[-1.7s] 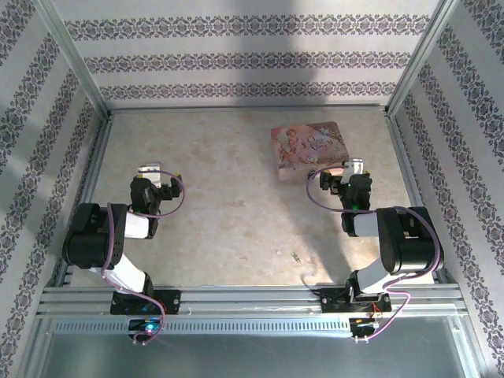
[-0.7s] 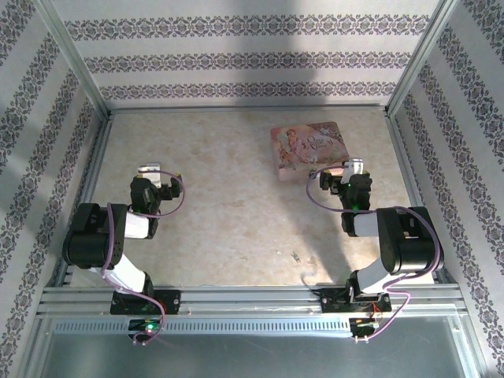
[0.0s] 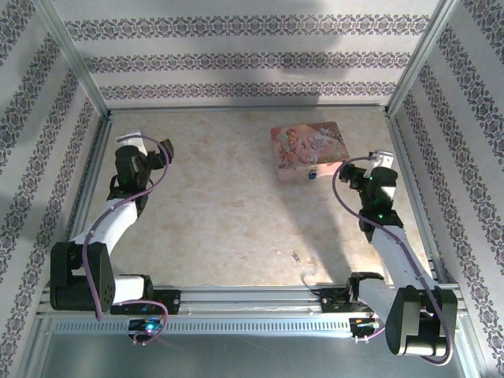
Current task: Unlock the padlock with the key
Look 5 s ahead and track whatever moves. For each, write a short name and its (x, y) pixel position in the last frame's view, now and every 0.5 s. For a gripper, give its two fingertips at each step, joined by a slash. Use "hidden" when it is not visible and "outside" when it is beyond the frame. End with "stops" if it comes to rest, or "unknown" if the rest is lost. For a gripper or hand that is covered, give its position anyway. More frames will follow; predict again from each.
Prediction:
pink illustrated tin box: (310, 150) (310, 150) (309, 150) (308, 151) (307, 151) (304, 152) (290, 157) (276, 161) (265, 165) stops
small blue padlock: (313, 175) (313, 175) (313, 175) (311, 175) (309, 175) (304, 176) (286, 180) (269, 184) (254, 187) stops
robot's left gripper: (137, 147)/(164, 141) (191, 153)/(216, 150) (240, 161)/(262, 155) (264, 162)/(284, 153) (272, 162)/(290, 153) (271, 163)/(290, 153) (250, 159)/(270, 150) (230, 161)/(249, 150) (219, 158)/(239, 148) (185, 155)/(210, 148) (172, 162)/(198, 154)
robot's right gripper: (351, 161)/(380, 168) (353, 163)/(378, 174) (354, 154)/(369, 171) (343, 135)/(357, 150) (333, 135)/(344, 149) (328, 141)/(339, 153) (306, 157)/(319, 167) (283, 169)/(297, 177) (290, 172)/(308, 180) (298, 205)/(317, 207) (290, 246)/(308, 243)

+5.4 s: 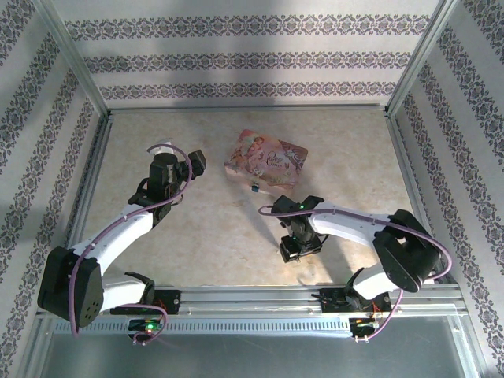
small silver key: (295, 257) (295, 257) (295, 257) (295, 257) (292, 255) (288, 247) (285, 224) (281, 200) hidden hidden (232, 138)
robot's left gripper: (171, 161)/(197, 154) (171, 161)/(197, 154) (170, 161)/(196, 154) (170, 161)/(197, 154) (170, 161)/(196, 154) (171, 161)/(197, 154) (185, 153)/(207, 141) (204, 153)/(217, 133) (226, 151)/(225, 126) (231, 147)/(228, 126) (231, 146)/(227, 127)
robot's right gripper: (290, 259)/(305, 254) (294, 260)/(304, 257) (295, 260)/(302, 258) (297, 259)/(301, 258) (295, 257)/(295, 257) (291, 247)/(291, 247) (286, 221)/(286, 221) (272, 174)/(272, 174) (256, 143)/(256, 143) (245, 137)/(245, 137) (233, 133)/(233, 133)

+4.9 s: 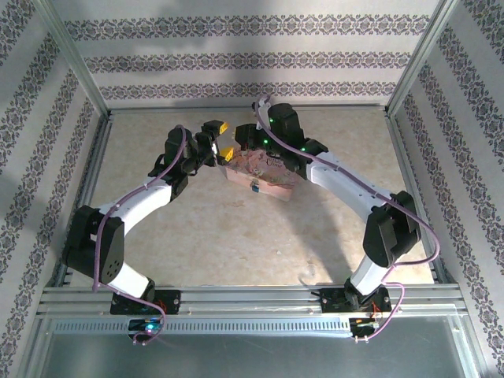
small silver key: (234, 138) (225, 141) (225, 142) (224, 143) (224, 143) (224, 144) (224, 144) (213, 132) (223, 132) (230, 132) (232, 131)
robot's left gripper: (231, 146)/(227, 126) (230, 145)/(226, 130) (227, 144)/(225, 138) (227, 146)/(224, 137) (227, 144)/(224, 136) (226, 141)/(224, 138) (223, 139)/(223, 139) (207, 116)/(207, 116) (225, 116)/(225, 116) (235, 116)/(235, 116) (235, 115)/(235, 115)
robot's right gripper: (235, 132)/(235, 132) (226, 136)/(226, 136) (226, 136)/(226, 136) (226, 136)/(226, 136) (226, 137)/(226, 137) (226, 138)/(226, 138) (229, 141)/(230, 141) (256, 133)/(263, 135) (250, 135)/(255, 136) (236, 138)/(238, 137) (233, 137)/(235, 136)

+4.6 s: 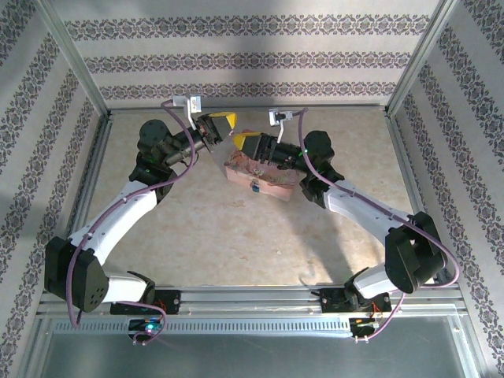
small silver key: (232, 132) (232, 131) (232, 131) (234, 132) (244, 142) (269, 163) (276, 172) (279, 177) (274, 176) (270, 174) (268, 173)
robot's left gripper: (235, 116)/(235, 116) (235, 115)/(235, 115) (235, 115)/(235, 115) (235, 114)/(236, 115) (213, 112)/(225, 117) (217, 150)/(233, 153) (236, 181)/(250, 183) (241, 184)/(254, 184) (239, 175)/(252, 175) (236, 177)/(249, 178) (239, 182)/(250, 182)
robot's right gripper: (235, 139)/(237, 137) (233, 136)/(235, 135) (231, 135)/(232, 135) (232, 134)/(232, 134) (249, 143)/(249, 143) (273, 164)/(273, 164) (279, 173)/(279, 173) (278, 175)/(278, 175) (274, 172)/(274, 172) (269, 171)/(269, 171) (269, 170)/(269, 170)

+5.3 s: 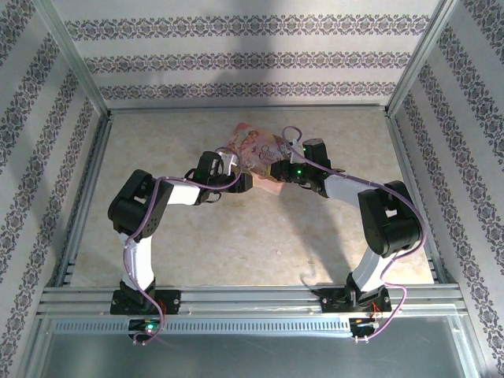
small silver key: (268, 173) (268, 173) (267, 173) (266, 173) (267, 175) (267, 186) (267, 197) (266, 193) (264, 189) (261, 187) (260, 186)
robot's left gripper: (242, 181)/(253, 181) (248, 183)/(257, 184) (250, 182)/(257, 183) (249, 181)/(256, 180) (249, 181)/(254, 180) (252, 179)/(257, 178) (254, 179)/(258, 177) stops
robot's right gripper: (269, 170)/(269, 170) (269, 170)/(269, 170) (268, 170)/(268, 170) (267, 170)/(267, 170) (268, 170)/(268, 170) (268, 187)/(268, 187) (267, 202)/(267, 202) (269, 195)/(269, 195) (267, 188)/(267, 188) stops

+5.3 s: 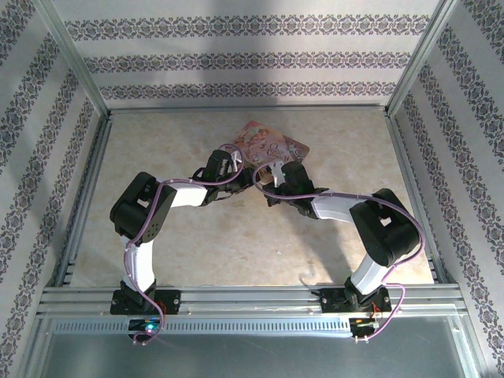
robot's left gripper: (256, 180)/(260, 177) (257, 180)/(261, 178) (257, 180)/(261, 178) (257, 180)/(261, 178) (257, 180)/(261, 177) (258, 177)/(261, 174) (258, 175)/(261, 171) (259, 183)/(262, 178) (249, 186)/(255, 176) (232, 172)/(237, 163) (231, 177)/(235, 168)
robot's right gripper: (265, 187)/(265, 187) (266, 188)/(266, 188) (266, 188)/(266, 188) (265, 186)/(265, 186) (264, 185)/(264, 185) (262, 179)/(262, 179) (262, 177)/(262, 177) (262, 184)/(262, 184) (262, 184)/(262, 184) (258, 187)/(258, 187) (256, 190)/(256, 190)

